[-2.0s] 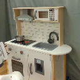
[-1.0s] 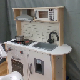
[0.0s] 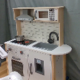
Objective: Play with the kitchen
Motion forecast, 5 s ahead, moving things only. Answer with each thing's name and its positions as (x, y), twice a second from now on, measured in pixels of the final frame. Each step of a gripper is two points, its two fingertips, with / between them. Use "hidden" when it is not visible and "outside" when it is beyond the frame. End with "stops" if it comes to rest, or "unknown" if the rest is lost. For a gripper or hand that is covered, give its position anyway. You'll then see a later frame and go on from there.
white robot gripper: (2, 45)/(8, 50) (3, 46)/(9, 52) (5, 47)/(10, 53) (6, 46)/(10, 53) (6, 46)/(10, 52) (8, 46)/(11, 52) (9, 46)/(12, 52) (9, 48)/(11, 50) (9, 48)/(11, 50) (9, 48)/(11, 50) (8, 48)/(11, 50)

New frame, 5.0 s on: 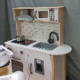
white robot gripper: (8, 48)/(11, 50) (8, 48)/(11, 49) (8, 49)/(11, 49) (8, 49)/(11, 49) (6, 49)/(11, 49) (4, 49)/(11, 50) (2, 51)/(8, 53) (2, 52)/(9, 55) (3, 52)/(9, 56) (4, 52)/(10, 57) (5, 52)/(10, 58)

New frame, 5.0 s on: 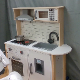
white oven door with window: (18, 68) (18, 68) (18, 68) (18, 68) (18, 68) (18, 68) (18, 68) (18, 68) (18, 68) (17, 68) (16, 68)
white robot gripper: (5, 52)/(10, 58) (6, 52)/(10, 60) (8, 53)/(11, 61) (8, 54)/(11, 62) (10, 54)/(12, 63) (12, 55)/(14, 64) (14, 55)/(15, 64) (17, 55)/(17, 63) (18, 56)/(19, 62) (18, 58)/(18, 61) (15, 60)/(15, 61)

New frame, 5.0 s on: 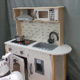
white oven door with window: (16, 68) (14, 69) (12, 69) (10, 69) (10, 69) (11, 69) stops
white robot gripper: (15, 60)/(15, 61) (12, 60)/(13, 62) (10, 60)/(10, 62) (9, 60)/(9, 62) (8, 60)/(9, 62) (6, 54)/(7, 62) (4, 50)/(6, 59) (3, 48)/(5, 57) (2, 46)/(5, 55) (4, 44)/(6, 53) (5, 42)/(7, 51)

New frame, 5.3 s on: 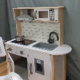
white robot gripper: (6, 41)/(8, 50) (7, 40)/(9, 49) (7, 40)/(9, 49) (7, 41)/(8, 49) (8, 42)/(8, 50) (10, 42)/(10, 49) (12, 41)/(13, 48) (13, 44)/(13, 50) (14, 47)/(14, 52) (16, 48)/(14, 52) (18, 49)/(14, 51)

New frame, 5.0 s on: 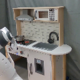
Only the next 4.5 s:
white robot gripper: (18, 49)/(14, 51) (18, 49)/(14, 51) (18, 49)/(14, 50) (19, 49)/(14, 50) (19, 49)/(14, 50) (20, 49)/(14, 49) (20, 49)/(14, 49) (21, 50)/(15, 49) (22, 51)/(16, 50) (22, 51)/(16, 50)

